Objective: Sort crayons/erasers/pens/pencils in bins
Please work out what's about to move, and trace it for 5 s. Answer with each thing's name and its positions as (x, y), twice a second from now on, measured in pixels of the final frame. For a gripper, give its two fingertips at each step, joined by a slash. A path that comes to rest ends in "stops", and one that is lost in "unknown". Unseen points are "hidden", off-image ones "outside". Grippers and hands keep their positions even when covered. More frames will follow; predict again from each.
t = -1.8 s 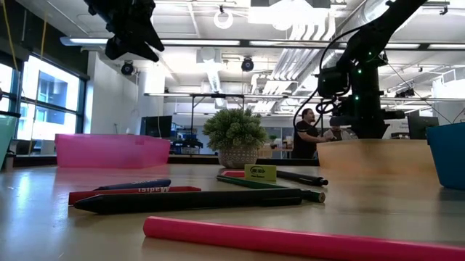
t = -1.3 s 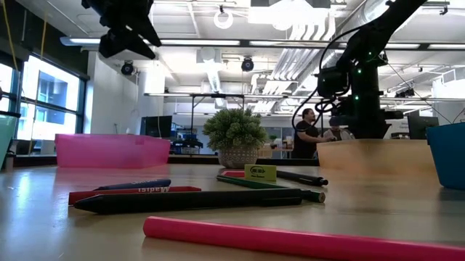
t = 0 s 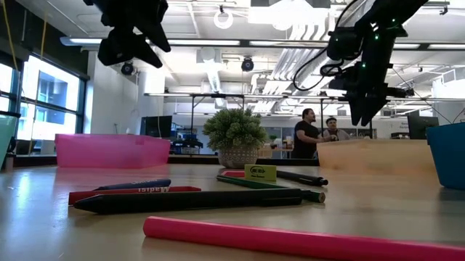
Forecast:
dark blue crayon: (132, 186) (132, 186) (132, 186) (132, 186) (132, 186) (127, 186) (121, 186) (120, 186) (120, 186) (118, 186) (107, 184)
robot's left gripper: (164, 67)/(171, 55) (161, 45)/(168, 32) (146, 69)/(157, 58) (120, 90)/(134, 80) (112, 98)/(125, 84) (156, 126)/(173, 112) (153, 157)/(170, 148) (152, 158)/(169, 150) (147, 162)/(162, 156) (135, 193)/(150, 192) (130, 196)/(140, 197)
robot's right gripper: (355, 126)/(363, 126) (352, 125)/(359, 125) (352, 125)/(359, 125) (352, 125)/(359, 125) (352, 125)/(360, 125) (352, 125)/(360, 125) (356, 121)/(363, 121) (357, 104)/(364, 107) stops

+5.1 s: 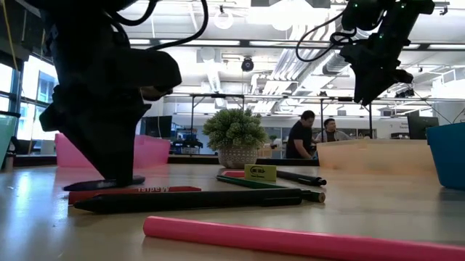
dark blue crayon: (105, 184) (103, 184) (103, 183) (146, 156) (200, 122) (258, 80) (323, 5) hidden hidden hidden hidden
robot's left gripper: (129, 197)/(136, 198) (131, 198)/(132, 198) (129, 198)/(130, 199) (131, 191)/(132, 191) (177, 166)/(178, 166) (280, 89)/(282, 87) (316, 18)/(317, 15) outside stops
robot's right gripper: (357, 103)/(364, 106) (357, 101)/(363, 104) (366, 69)/(369, 77) (385, 56)/(385, 65) (392, 28)/(390, 42) outside/(403, 9) outside outside outside/(330, 2) outside/(308, 6) outside

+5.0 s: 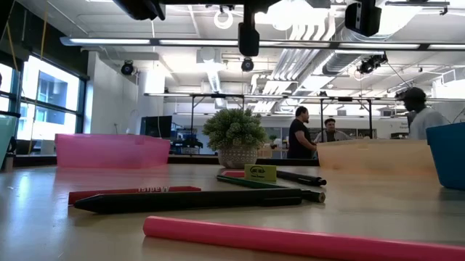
dark blue crayon: hidden hidden (320, 9) (376, 23) hidden hidden hidden hidden hidden hidden hidden
robot's left gripper: outside outside (311, 10)/outside (312, 25)/(317, 10) (299, 36)/(304, 26) (243, 67)/(248, 60) (232, 74)/(235, 69) (230, 79)/(234, 71) (236, 84)/(239, 77) (248, 69)/(250, 64) (257, 108)/(257, 106)
robot's right gripper: outside outside (322, 19)/(322, 19) (376, 43)/(377, 44) outside outside outside outside outside outside outside

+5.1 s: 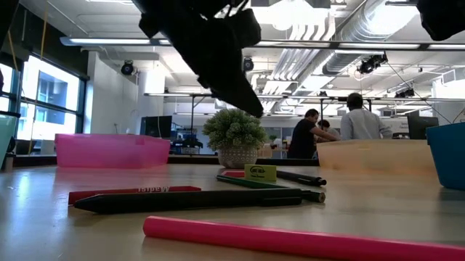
yellow-green eraser: (260, 173) (260, 173) (259, 177) (259, 178) (259, 178) (261, 175) (262, 173) (261, 173) (250, 160) (222, 127) (193, 94)
robot's left gripper: (260, 115)/(261, 113) (267, 152)/(266, 154) (263, 169)/(262, 173) (263, 172)/(263, 172) (264, 171)/(263, 174) (263, 159)/(260, 165) (258, 173)/(256, 179) (260, 174)/(261, 178) (258, 172)/(258, 172) (243, 119)/(243, 119) (200, 96)/(200, 96)
robot's right gripper: outside outside outside outside outside outside outside outside outside (462, 58)/outside (362, 20)/(368, 45)

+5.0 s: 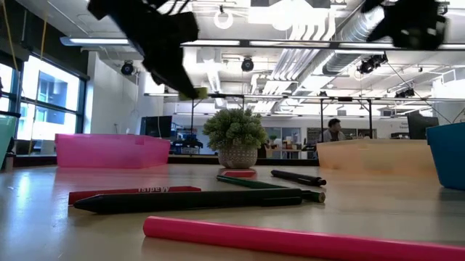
yellow-green eraser: (193, 94) (157, 96) (138, 109) (123, 127) (119, 131) (115, 131) (112, 129) (118, 116) (127, 101) (134, 93) (136, 91)
robot's left gripper: (200, 96)/(200, 96) (160, 93)/(160, 93) (141, 106)/(141, 106) (123, 127)/(123, 127) (119, 131)/(123, 131) (114, 131)/(122, 132) (111, 131)/(115, 134) (117, 116)/(120, 117) (127, 98)/(128, 102) (133, 91)/(133, 94) (136, 90)/(135, 93)
robot's right gripper: (362, 20)/(368, 45) (290, 5)/(296, 22) (286, 45)/(293, 54) (286, 92)/(294, 99) (290, 127)/(304, 133) (290, 132)/(306, 137) (241, 105)/(254, 115) (208, 64)/(216, 77) (188, 53)/(196, 62) (166, 65)/(174, 74) (152, 76)/(160, 85)

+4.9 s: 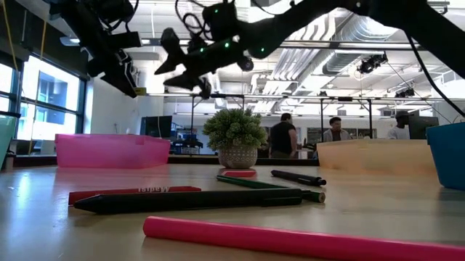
robot's left gripper: (136, 90)/(134, 94) (139, 89)/(136, 92) (145, 84)/(144, 87) (142, 85)/(142, 88) (123, 96)/(123, 99) stops
robot's right gripper: (154, 71)/(161, 80) (149, 82)/(157, 91) (148, 77)/(155, 86) (149, 81)/(156, 90) (160, 86)/(168, 93) (189, 89)/(198, 96) (236, 106)/(242, 111) (296, 138)/(299, 139) (286, 141)/(297, 143) (287, 168)/(304, 169) (289, 182)/(307, 181)

